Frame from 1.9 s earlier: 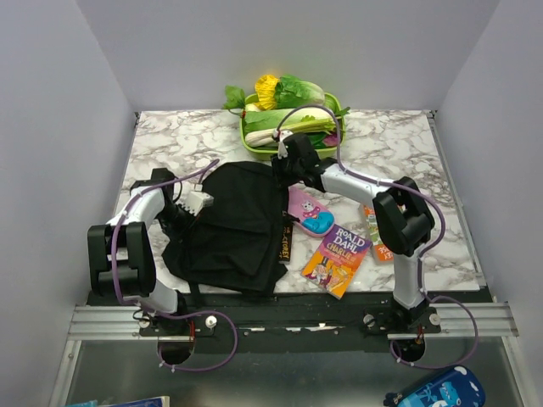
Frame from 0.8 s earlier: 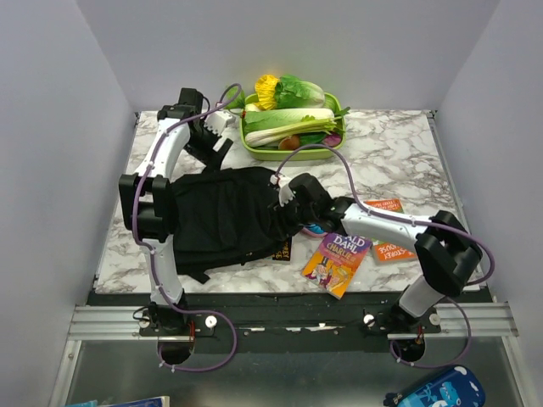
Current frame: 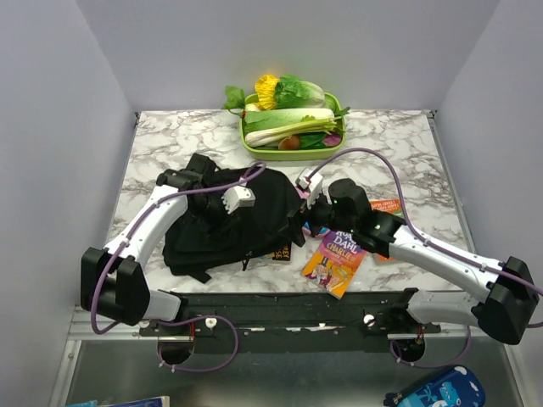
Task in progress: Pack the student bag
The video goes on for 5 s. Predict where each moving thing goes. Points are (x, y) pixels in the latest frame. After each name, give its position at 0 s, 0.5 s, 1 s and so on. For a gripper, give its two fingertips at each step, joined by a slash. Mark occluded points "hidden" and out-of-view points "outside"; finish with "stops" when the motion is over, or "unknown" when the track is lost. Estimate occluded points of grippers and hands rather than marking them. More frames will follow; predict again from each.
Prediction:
black backpack: (227, 218) (231, 216) (232, 211) (235, 204) (235, 203) (235, 204) (235, 204) (235, 204) (235, 204) (234, 204) (229, 207)
robot's left gripper: (222, 230)/(227, 243) (230, 252)/(231, 279) (234, 249)/(234, 249) (243, 218)/(243, 218) (243, 218)/(243, 218) (244, 219)/(244, 219) (244, 219)/(244, 219) (243, 219)/(243, 219) (242, 220)/(242, 220) (241, 219)/(241, 219) (229, 223)/(229, 223)
robot's right gripper: (280, 231)/(296, 210) (284, 243)/(300, 229) (288, 239)/(302, 229) (284, 233)/(295, 224) (273, 229)/(284, 213) (266, 222)/(274, 205) (259, 220)/(266, 204) (257, 218)/(260, 208) (257, 214)/(257, 214) (267, 203)/(267, 203) (290, 186)/(290, 186)

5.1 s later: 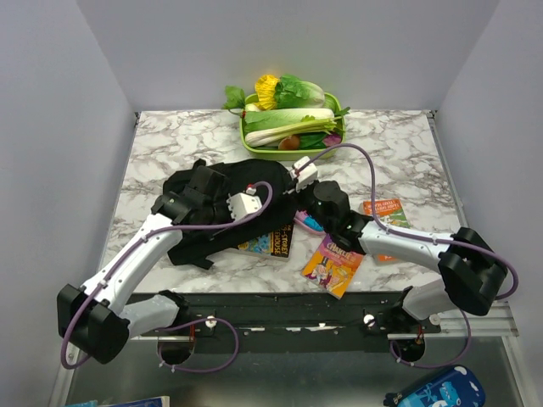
black backpack: (227, 208) (221, 203) (225, 208) (227, 209) (227, 209) (227, 213) (226, 219) (227, 223) (232, 225) (235, 224) (237, 226)
robot's left gripper: (225, 226)/(225, 226) (207, 201)/(211, 207) (252, 206)/(260, 232) (263, 205)/(273, 229) (267, 230)/(267, 230) (265, 238)/(265, 238) (258, 255)/(258, 255) (215, 224)/(217, 245) (260, 202)/(269, 232) (273, 199)/(294, 216) (280, 222)/(286, 228)
robot's right gripper: (292, 182)/(292, 182) (282, 188)/(282, 188) (278, 212)/(278, 212) (278, 213)/(278, 213) (279, 205)/(279, 205) (289, 191)/(289, 191) (281, 176)/(281, 176) (290, 175)/(290, 175) (289, 187)/(289, 187) (292, 181)/(292, 181) (297, 184)/(297, 184)

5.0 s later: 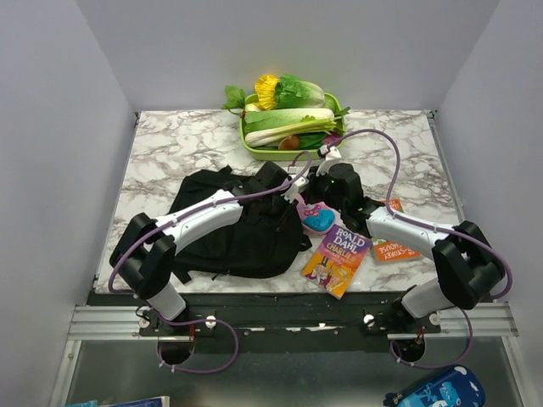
robot's left gripper: (280, 222)/(286, 228) (290, 236)/(290, 236) (279, 239)/(280, 245) (265, 221)/(271, 244) (243, 255)/(245, 281) (240, 257)/(241, 284) (245, 257)/(245, 257) (255, 233)/(264, 254) (262, 232)/(273, 250) (260, 239)/(268, 256) (262, 238)/(262, 238)
robot's right gripper: (297, 184)/(297, 184) (291, 179)/(291, 179) (283, 177)/(286, 177) (289, 183)/(301, 180) (282, 232)/(287, 227) (288, 244)/(290, 241) (290, 250)/(290, 249) (282, 244)/(283, 244) (271, 235)/(271, 235) (270, 232)/(270, 232) (281, 218)/(292, 213)

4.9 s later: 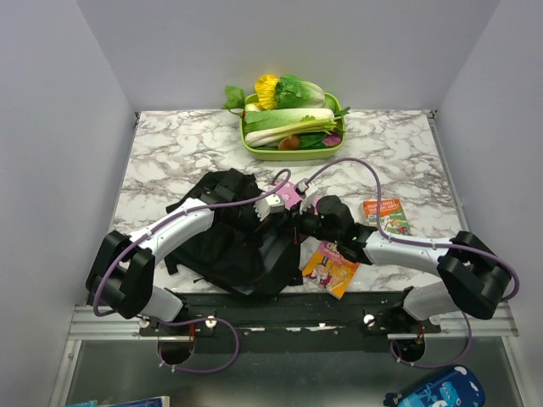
black backpack: (235, 234) (232, 233) (231, 231) (231, 230) (231, 229) (232, 224) (233, 218) (233, 217) (231, 217) (228, 215) (232, 217)
orange Treehouse book: (391, 230) (391, 230) (391, 230) (391, 230) (392, 231) (371, 208) (350, 186) (327, 187) (280, 235) (276, 230) (278, 227)
Roald Dahl book: (337, 260) (337, 260) (337, 260) (337, 260) (337, 260) (331, 256) (325, 253) stops
pink pencil case: (305, 206) (305, 206) (305, 206) (305, 206) (305, 206) (298, 199) (291, 193) (288, 190) (288, 189) (287, 185) (287, 182)
robot's left gripper: (262, 243)/(262, 243) (254, 216)/(254, 216) (250, 205)/(250, 205) (248, 202)/(248, 202) (247, 201)/(247, 201) (246, 202)/(246, 202) (248, 181)/(248, 181) (248, 186)/(248, 186) (245, 186)/(245, 186) (245, 187)/(245, 187) (243, 193)/(243, 193)
robot's right gripper: (276, 226)/(277, 226) (325, 185)/(352, 188) (356, 214)/(384, 216) (361, 215)/(388, 218) (375, 211)/(376, 212) (372, 199)/(372, 199) (349, 182)/(349, 182) (341, 184)/(341, 184) (285, 231)/(285, 231) (258, 218)/(258, 218) (264, 227)/(284, 205)

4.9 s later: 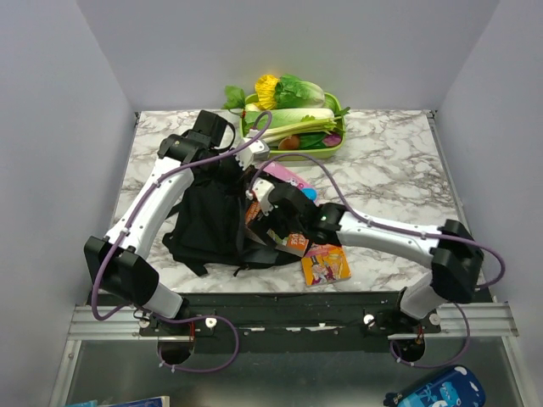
black backpack: (232, 217) (234, 217) (234, 217) (233, 217) (230, 216) (225, 215) (218, 218) (213, 220) (209, 221) stops
orange Treehouse book: (278, 227) (279, 227) (278, 227) (275, 225) (266, 223) (251, 220) (237, 217) (228, 216) stops
robot's left gripper: (243, 193)/(243, 193) (243, 194)/(243, 194) (244, 194)/(244, 194) (244, 194)/(244, 194) (245, 190)/(245, 190) (249, 183)/(249, 183) (246, 191)/(246, 191) (229, 200)/(229, 200) (216, 203)/(216, 203) stops
robot's right gripper: (261, 234)/(278, 210) (310, 217)/(332, 216) (301, 233)/(316, 238) (298, 227)/(309, 232) (299, 213)/(301, 214) (276, 212)/(279, 214) (246, 206)/(249, 207) (256, 211)/(275, 202) (280, 259)/(286, 231) (286, 265)/(287, 240) (279, 255)/(279, 244)

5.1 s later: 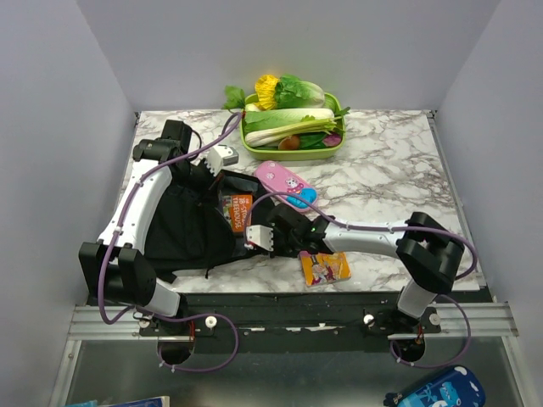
black Treehouse book: hidden (266, 253) (294, 259) (274, 232) (287, 268) (293, 282) (293, 282) (293, 282) (292, 284) (282, 271) (260, 232)
robot's left gripper: (218, 204)/(218, 204) (219, 204)/(219, 204) (220, 203)/(220, 203) (220, 204)/(220, 204) (221, 205)/(221, 205) (223, 206)/(223, 206) (225, 208)/(225, 208) (225, 208)/(225, 208) (225, 208)/(225, 208) (225, 208)/(225, 208) (231, 212)/(231, 212)
robot's right gripper: (278, 253)/(278, 248) (280, 253)/(280, 253) (290, 220)/(290, 220) (278, 201)/(278, 201) (265, 199)/(266, 196) (288, 240)/(300, 217) (287, 255)/(297, 240) (285, 260)/(292, 250) (286, 261)/(286, 261) (280, 247)/(280, 247) (253, 202)/(253, 202)

